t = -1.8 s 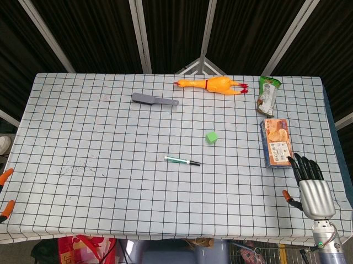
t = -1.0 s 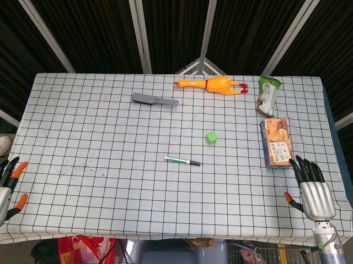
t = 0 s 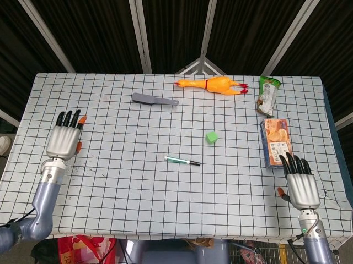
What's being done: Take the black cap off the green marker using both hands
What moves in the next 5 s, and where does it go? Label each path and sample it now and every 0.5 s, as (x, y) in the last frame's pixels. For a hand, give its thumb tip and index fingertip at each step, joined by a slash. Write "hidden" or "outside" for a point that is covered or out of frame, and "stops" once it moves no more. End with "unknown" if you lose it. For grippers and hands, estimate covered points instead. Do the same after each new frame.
green marker: (179, 161) (179, 161) (179, 161) (179, 161) (179, 161) (179, 161) (179, 161) (179, 162) (177, 161) (167, 154) (157, 147)
black marker cap: (195, 163) (195, 163) (195, 163) (195, 163) (195, 163) (195, 163) (195, 164) (195, 165) (193, 165) (184, 157) (175, 149)
left robot hand: (80, 142)/(85, 117) (116, 141)/(122, 119) (149, 143)/(155, 125) (165, 159)/(171, 142) (171, 165)/(179, 149) (174, 166)/(181, 154) (175, 164)/(180, 156) (175, 164)/(179, 158) (174, 163)/(178, 157) (166, 156)/(168, 150) (156, 150)/(158, 144)
right robot hand: (279, 188)/(280, 156) (278, 187)/(279, 154) (278, 186)/(279, 153) (281, 188)/(283, 156) (285, 190)/(288, 159) (286, 191)/(288, 159) (286, 191)/(288, 160) (286, 191)/(288, 160) (286, 191)/(288, 160) (279, 189)/(281, 158) (242, 180)/(240, 153)

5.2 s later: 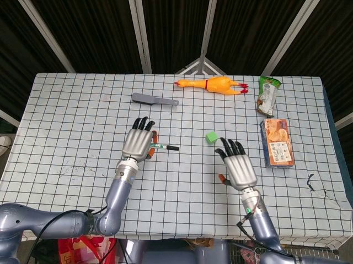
green marker: (154, 145) (157, 146) (159, 148) (160, 149) (161, 149) (159, 149) (158, 149) (158, 148) (148, 150) (144, 150) (143, 152)
black marker cap: (173, 148) (176, 149) (178, 151) (179, 151) (179, 152) (178, 152) (177, 151) (178, 151) (189, 151) (202, 153) (208, 153)
left robot hand: (153, 148)/(156, 142) (157, 150)/(159, 144) (159, 151)/(161, 145) (160, 152)/(162, 146) (160, 152)/(162, 146) (159, 152)/(161, 146) (157, 152)/(160, 146) (156, 151)/(159, 145) (145, 153)/(147, 147) (141, 155)/(146, 134) (112, 152)/(117, 123)
right robot hand: (220, 175)/(216, 150) (186, 169)/(182, 147) (178, 163)/(177, 142) (176, 161)/(175, 144) (175, 159)/(175, 145) (176, 156)/(175, 147) (178, 154)/(178, 147) (179, 154)/(180, 148) (191, 155)/(191, 148) (201, 161)/(203, 137) (224, 156)/(227, 126)

